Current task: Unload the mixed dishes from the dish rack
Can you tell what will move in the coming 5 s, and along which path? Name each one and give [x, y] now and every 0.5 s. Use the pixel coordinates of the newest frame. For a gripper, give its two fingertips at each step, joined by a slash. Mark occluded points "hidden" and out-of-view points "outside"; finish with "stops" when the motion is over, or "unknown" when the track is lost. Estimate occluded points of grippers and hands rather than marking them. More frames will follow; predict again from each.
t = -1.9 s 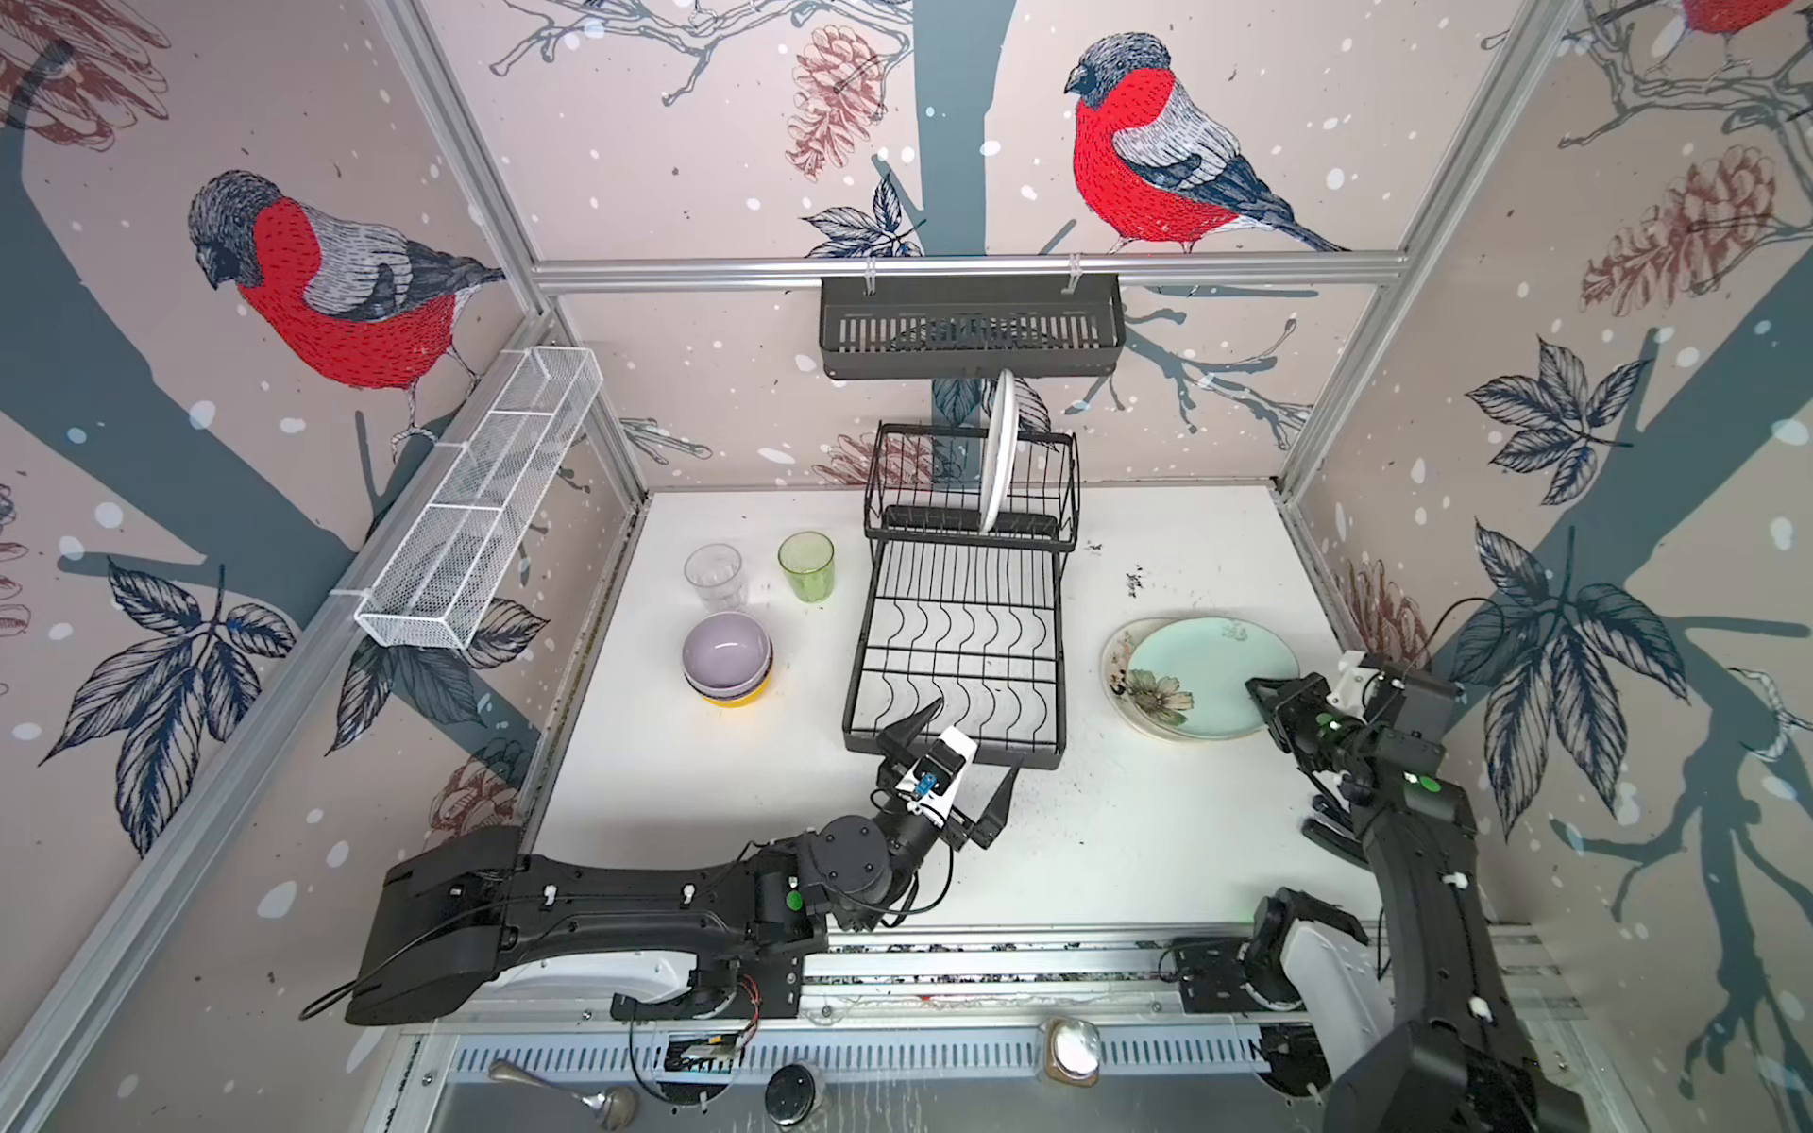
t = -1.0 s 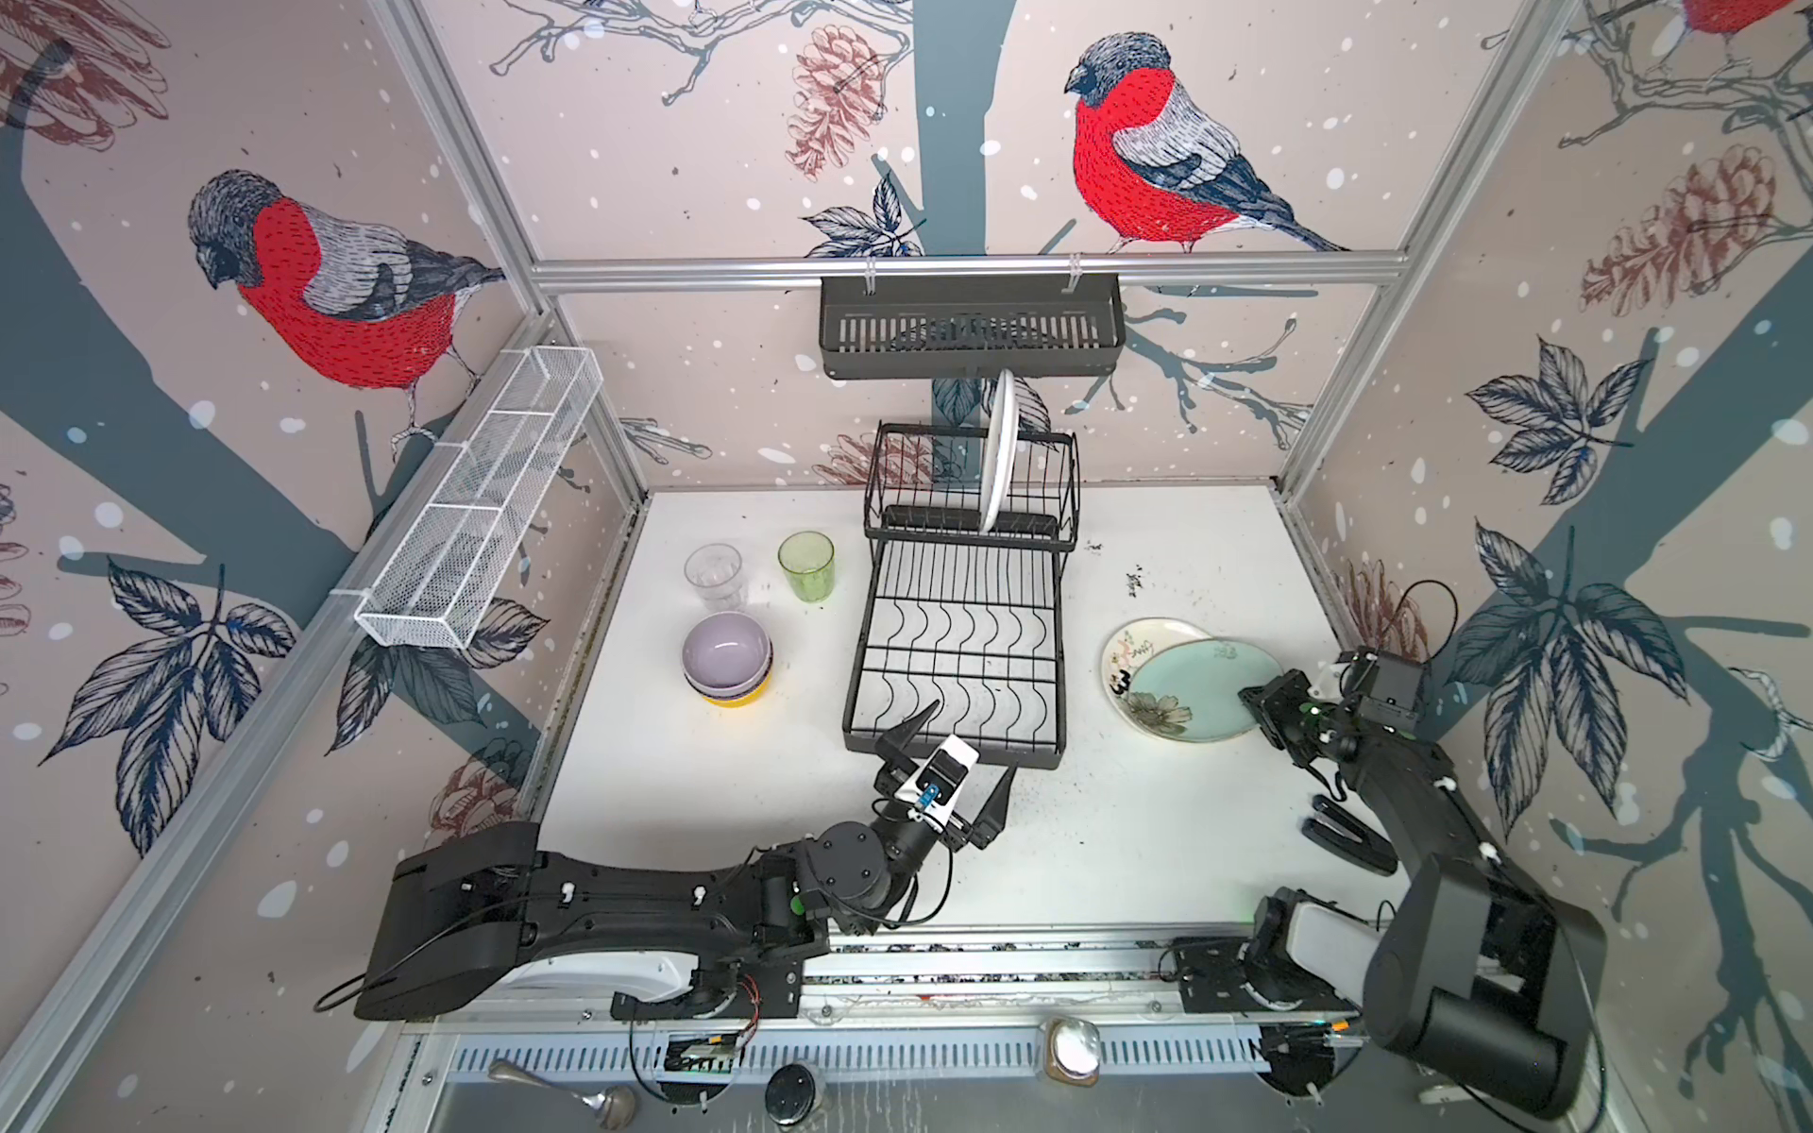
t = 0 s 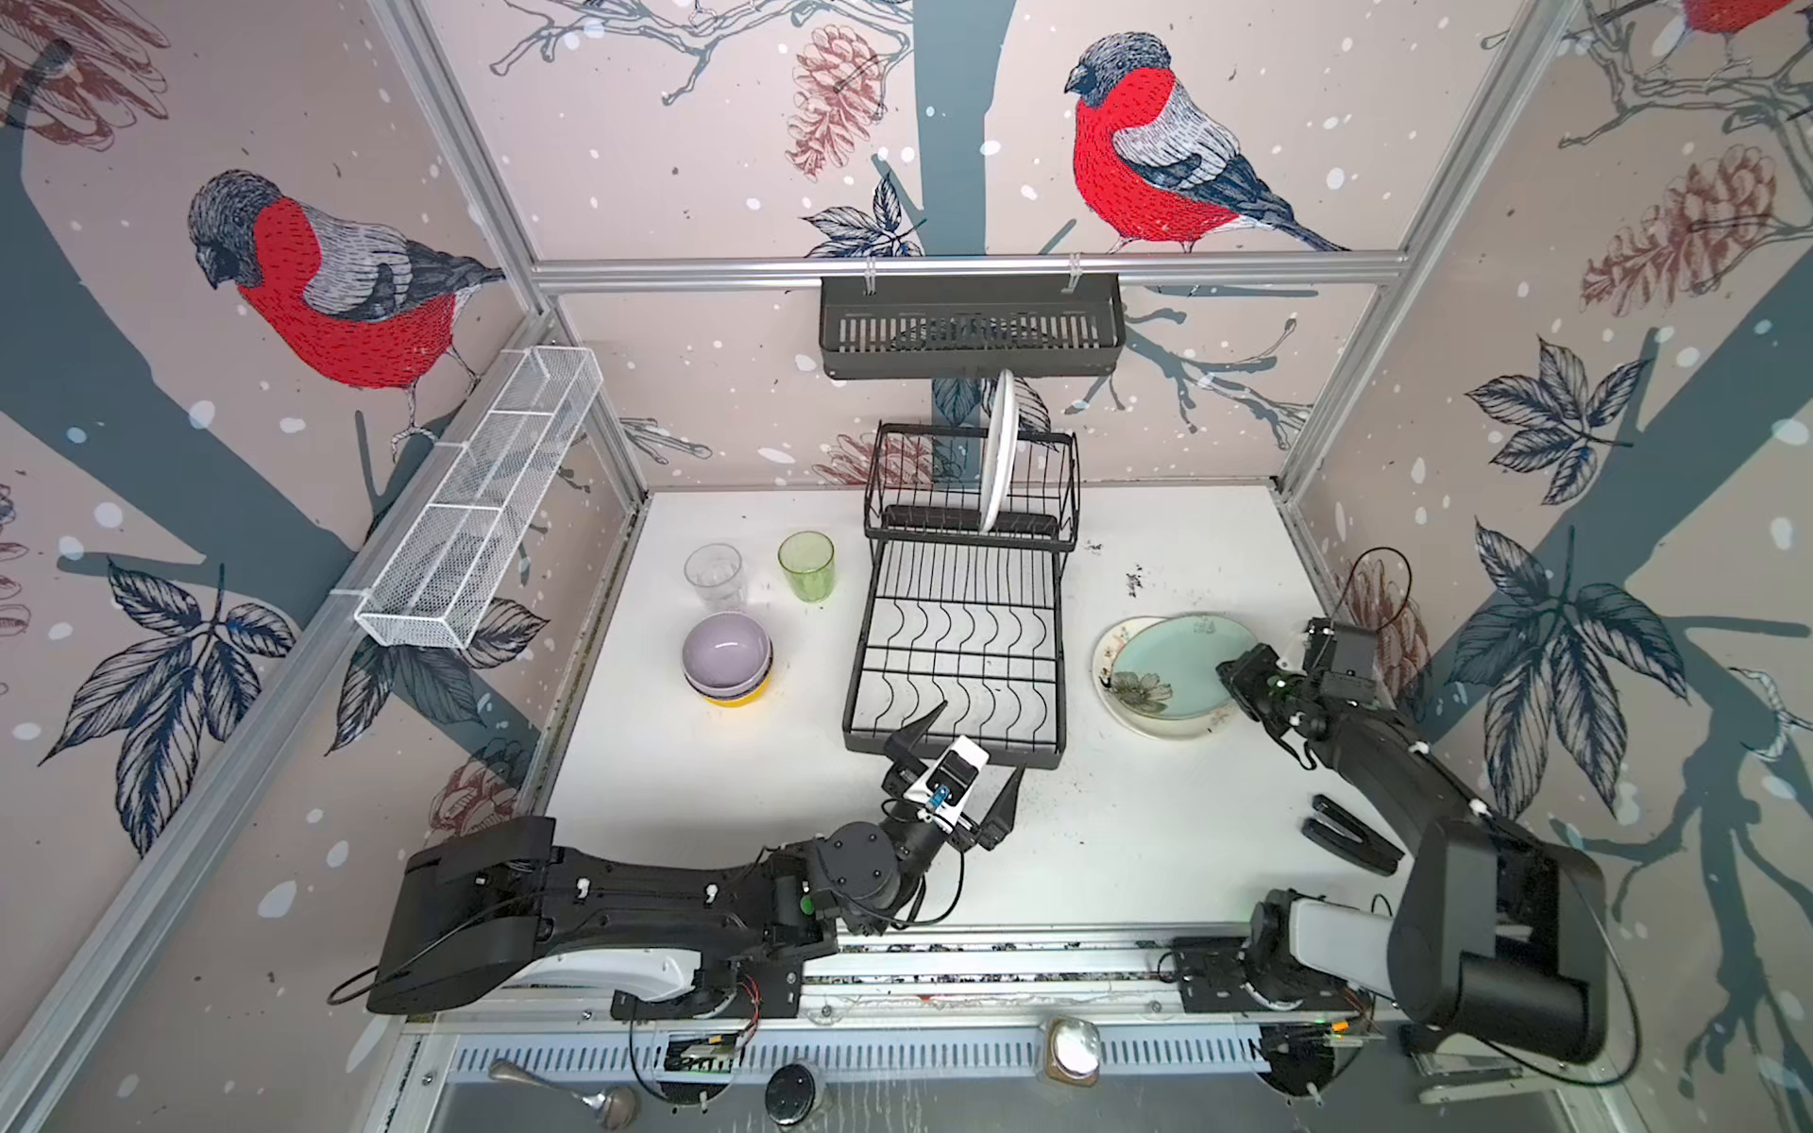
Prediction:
left gripper: [949, 702]/[1023, 768] [953, 707]/[1029, 768] [955, 708]/[1031, 768] [955, 706]/[1031, 766] [955, 704]/[1031, 763] [949, 697]/[1025, 759] [969, 702]/[1037, 768] [938, 651]/[1009, 671] [958, 572]/[1020, 584] [977, 492]/[1032, 496] [983, 477]/[1029, 477]
right gripper: [1218, 666]/[1224, 680] [1210, 653]/[1215, 667] [1204, 664]/[1210, 676] [1221, 664]/[1203, 692] [1227, 643]/[1199, 677] [1227, 615]/[1190, 632] [1227, 578]/[1184, 586] [1130, 566]/[1153, 620] [1116, 600]/[1146, 662] [1101, 633]/[1140, 703] [1092, 652]/[1139, 728]

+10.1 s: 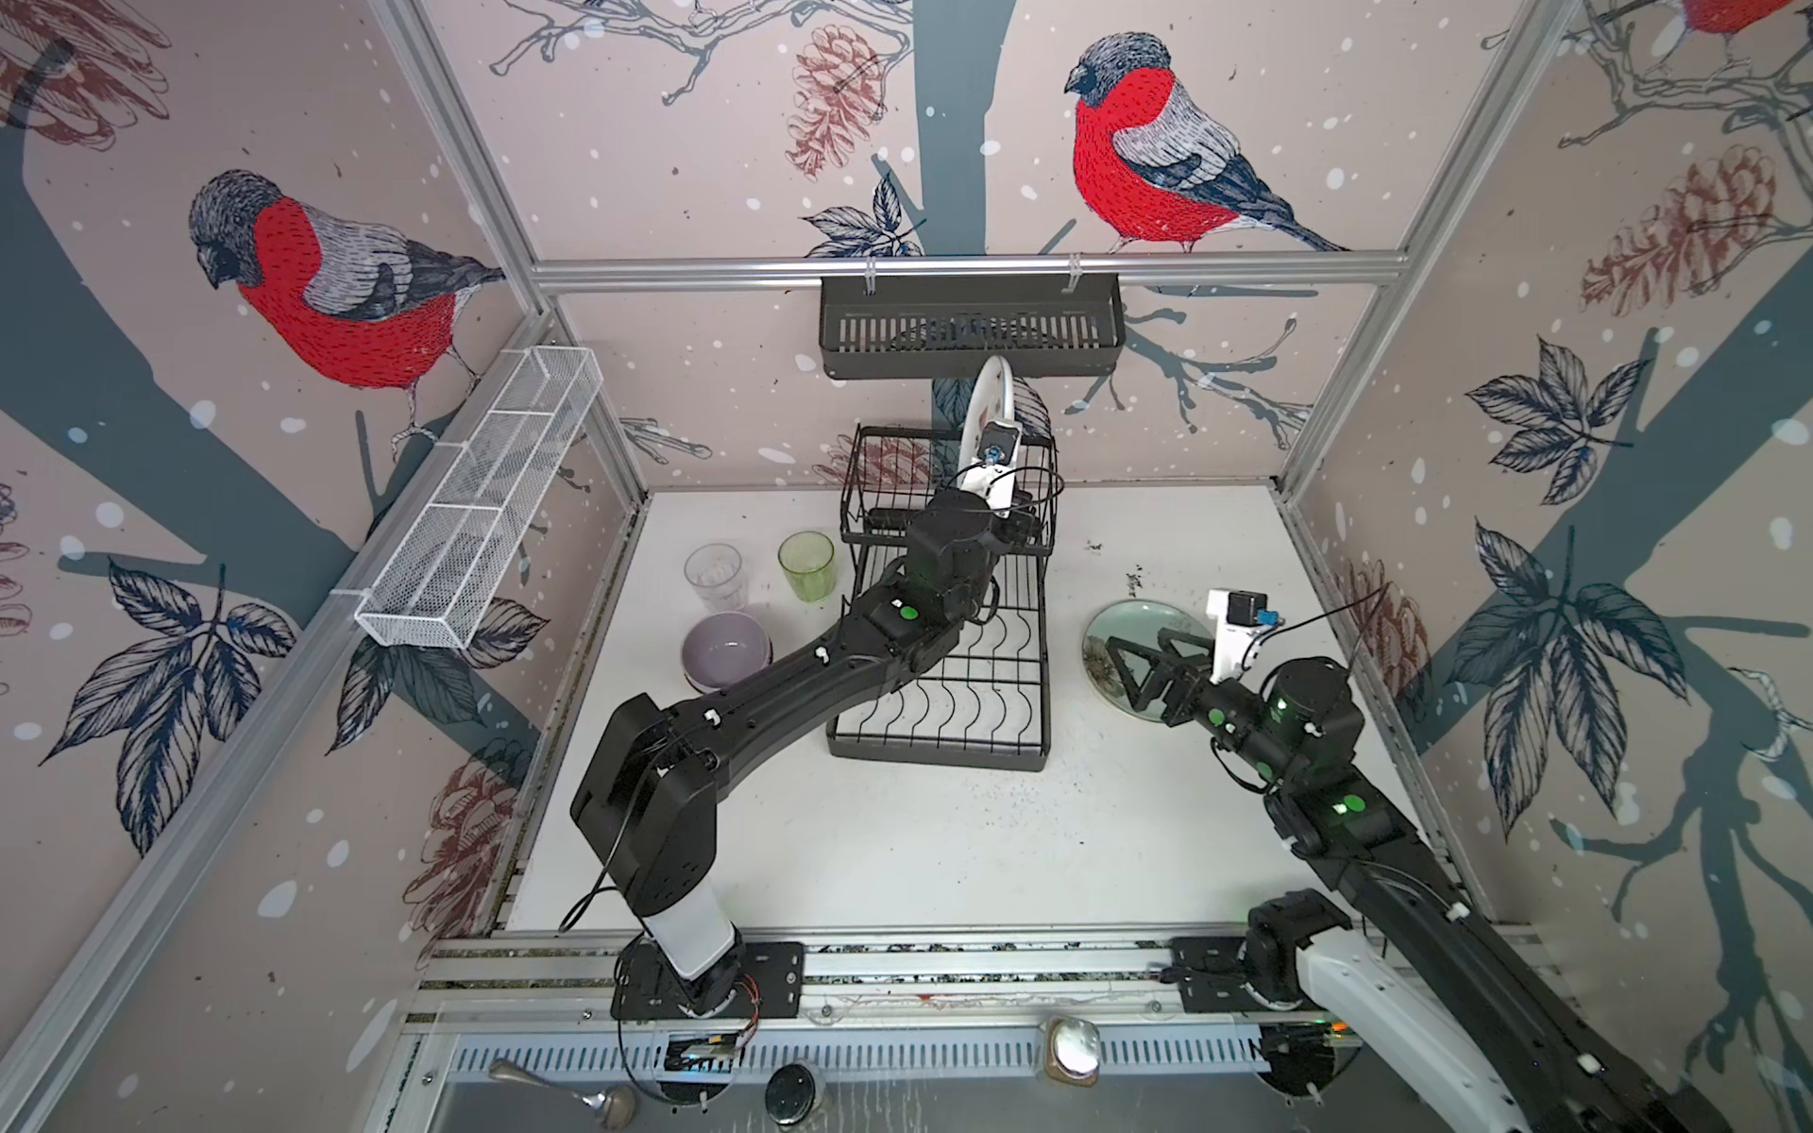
white watermelon plate: [986, 436] [962, 427] [974, 431] [982, 466] [985, 509] [989, 563] [991, 622] [1009, 659] [1035, 676] [1057, 692] [1067, 700]
left gripper: [992, 484]/[1011, 490] [968, 482]/[985, 488] [976, 492]/[993, 498] [977, 527]/[994, 533] [973, 569]/[990, 575] [971, 617]/[988, 623] [969, 667]/[986, 675] [980, 699]/[996, 708] [999, 716]/[1013, 727] [1019, 731]/[1032, 743] [1047, 743]/[1055, 754]
right gripper: [1108, 637]/[1136, 708] [1108, 633]/[1136, 701] [1114, 625]/[1138, 691] [1125, 626]/[1148, 692] [1138, 631]/[1161, 698] [1140, 636]/[1164, 701] [1137, 648]/[1164, 704] [1138, 641]/[1168, 698] [1136, 630]/[1170, 689] [1129, 629]/[1161, 687] [1116, 634]/[1148, 685]

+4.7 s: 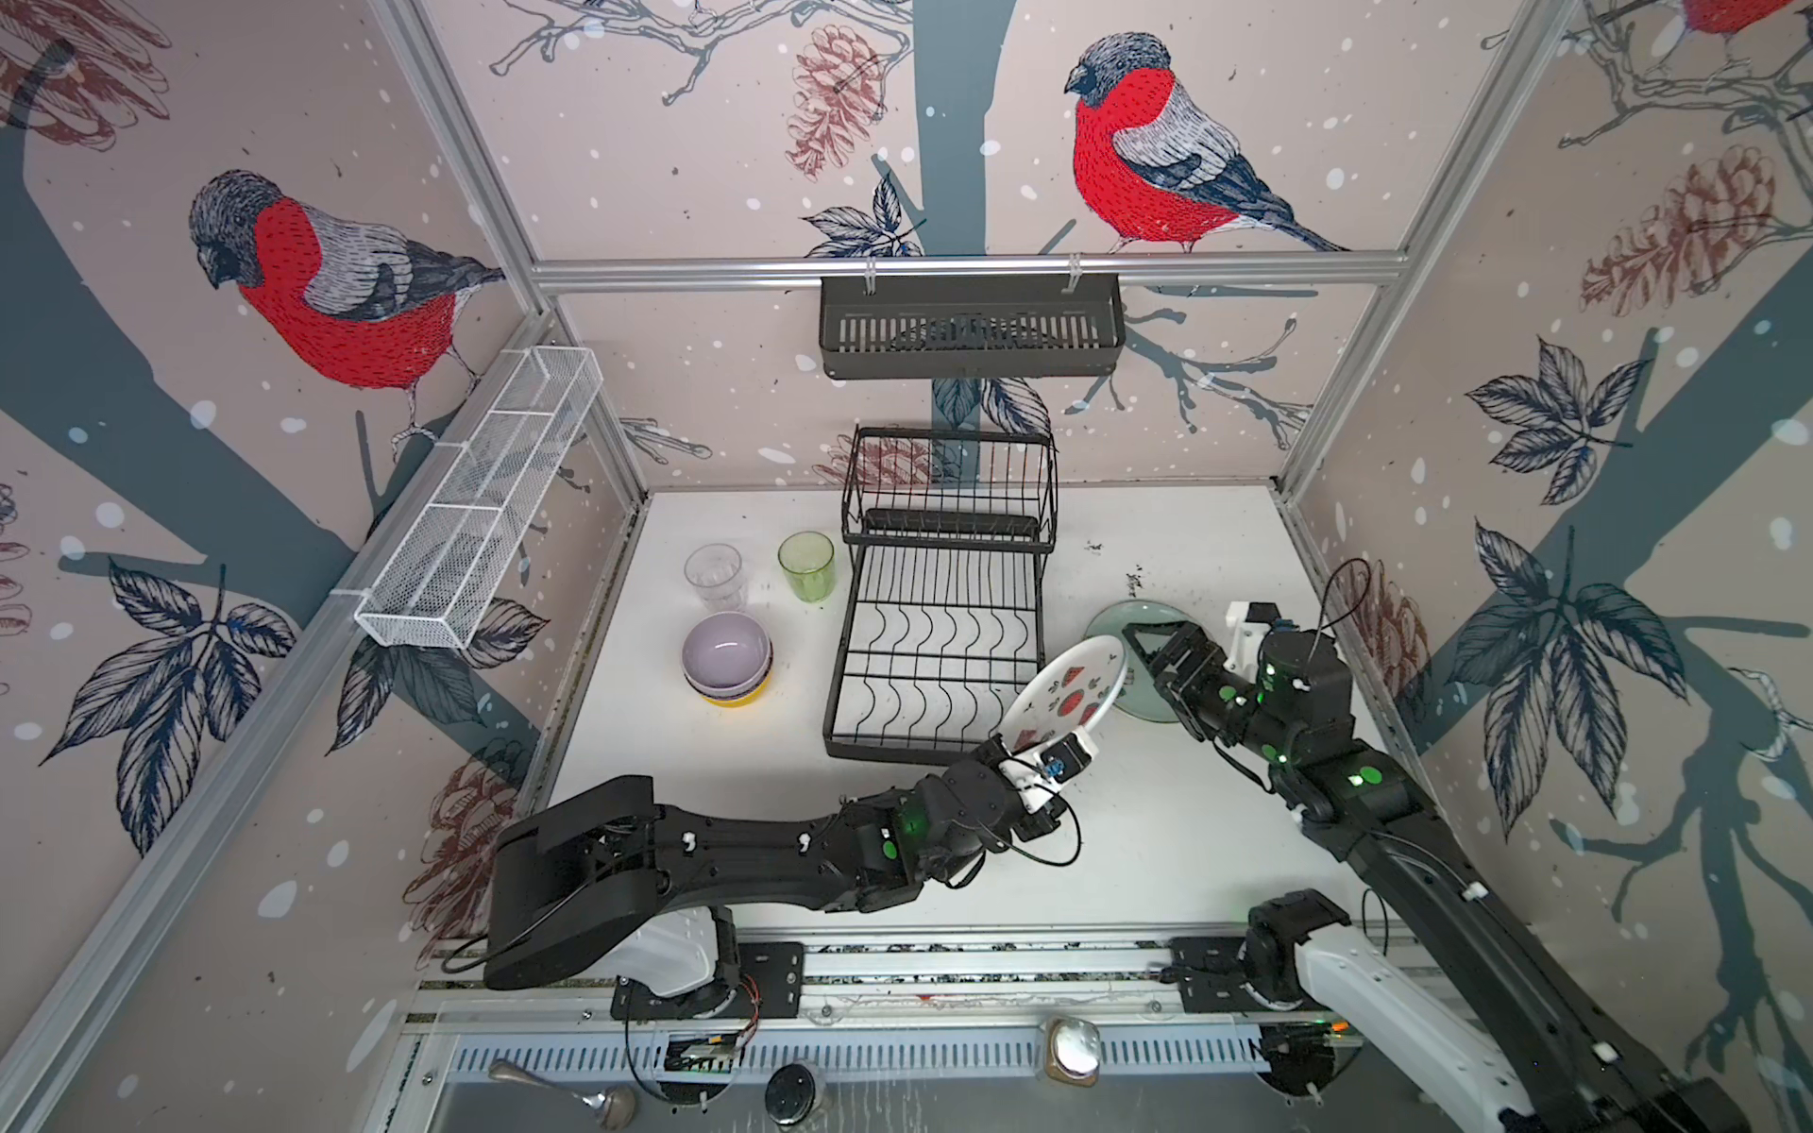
white watermelon plate: [1065, 697] [1069, 703] [1067, 707] [1058, 708] [1051, 708] [1045, 708] [1042, 702] [1046, 697] [1075, 681] [1134, 664] [1164, 667]
left gripper: [1031, 739]/[1042, 751] [1061, 745]/[1067, 757] [1074, 748]/[1077, 759] [1070, 748]/[1075, 759] [1068, 750]/[1074, 761] [1068, 753]/[1074, 765] [1068, 748]/[1074, 762] [1045, 712]/[1084, 758] [1025, 689]/[1087, 755] [1011, 684]/[1079, 750] [999, 681]/[1070, 743]
right gripper: [1125, 629]/[1156, 685] [1108, 639]/[1142, 685] [1097, 648]/[1129, 685] [1088, 655]/[1114, 685] [1085, 661]/[1104, 685] [1085, 668]/[1099, 685] [1088, 663]/[1099, 680] [1095, 665]/[1104, 680] [1129, 658]/[1136, 672] [1191, 650]/[1197, 665] [1218, 658]/[1225, 671]

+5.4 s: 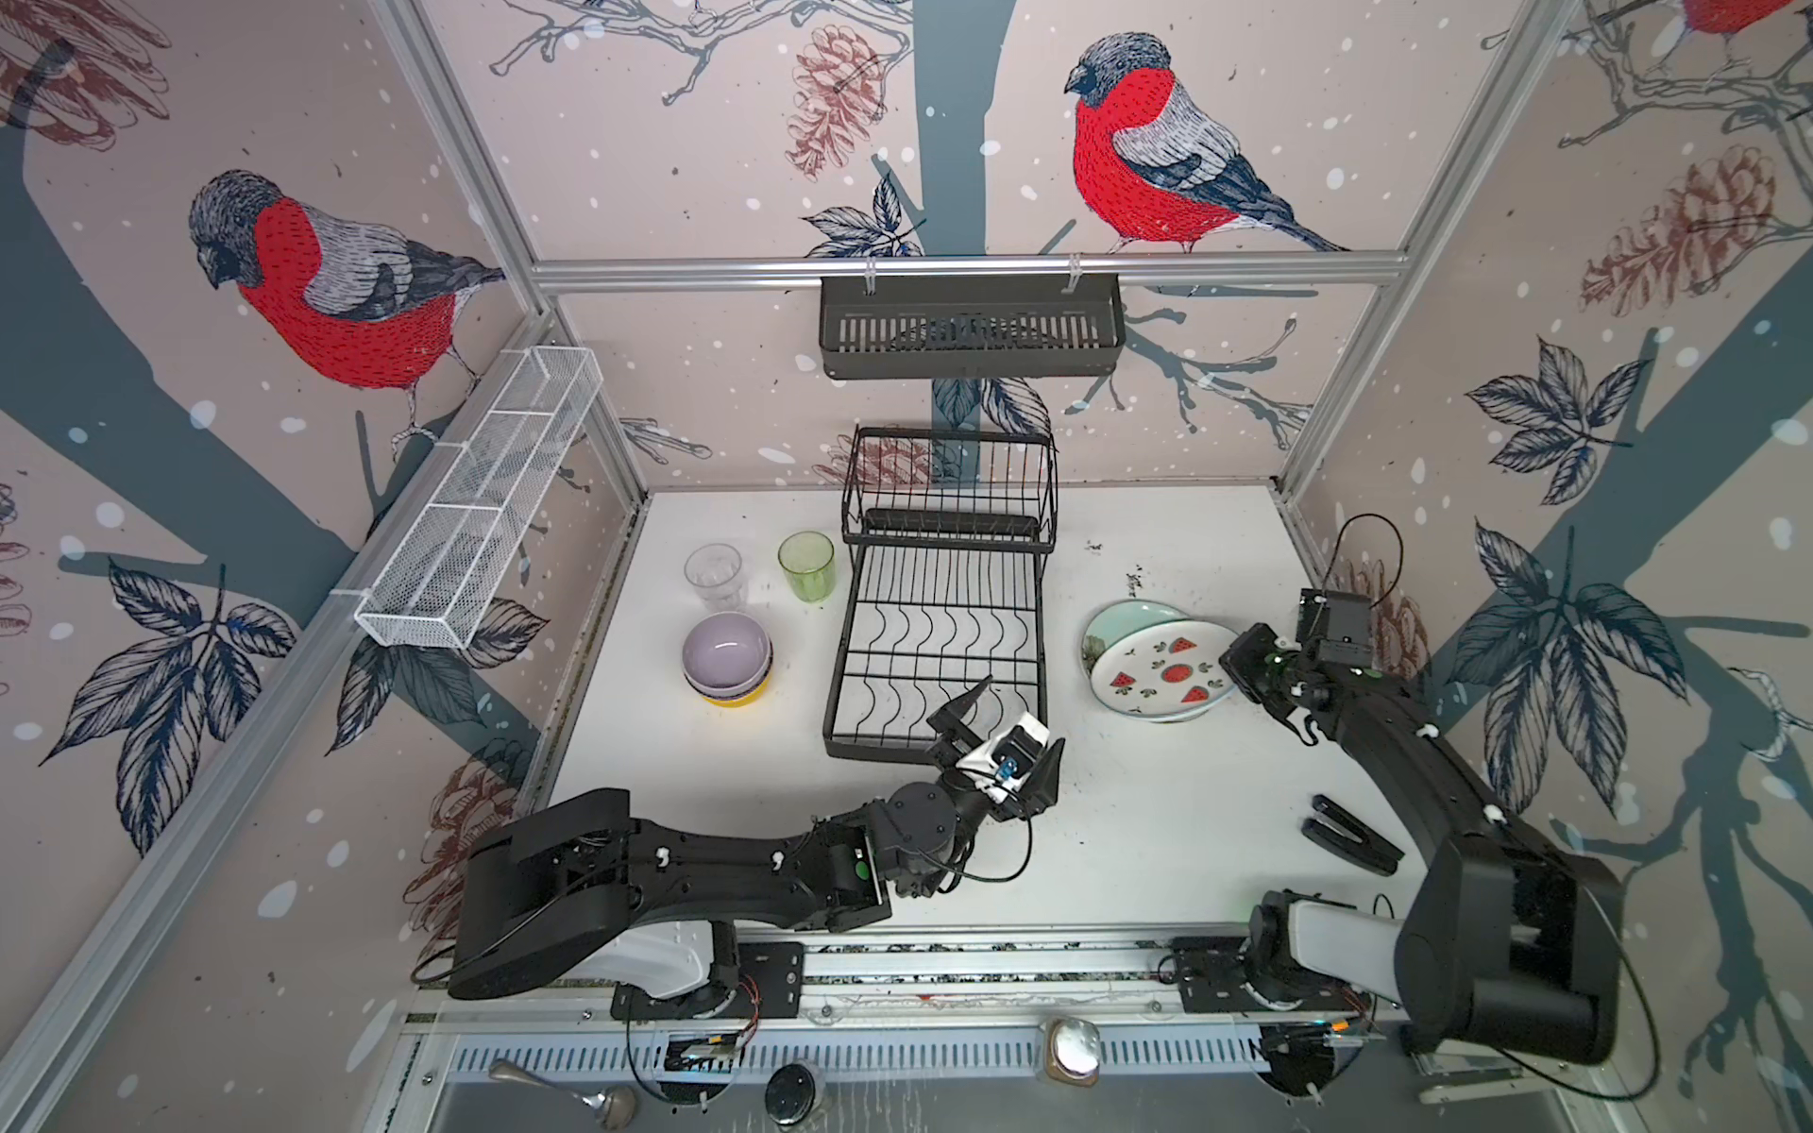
left gripper: [992, 677]/[1062, 739] [990, 675]/[1061, 736] [989, 674]/[1060, 734] [989, 674]/[1061, 734] [968, 646]/[1045, 700] [858, 608]/[944, 634] [713, 622]/[812, 614] [676, 647]/[779, 633] [665, 648]/[758, 629] stops
right gripper: [1218, 660]/[1227, 671] [1213, 653]/[1220, 666] [1215, 650]/[1214, 668] [1230, 655]/[1211, 681] [1243, 632]/[1212, 656] [1239, 602]/[1212, 635] [1238, 615]/[1217, 675] [1261, 632]/[1231, 686] [1257, 631]/[1227, 682] [1238, 626]/[1212, 677] [1201, 620]/[1181, 674]

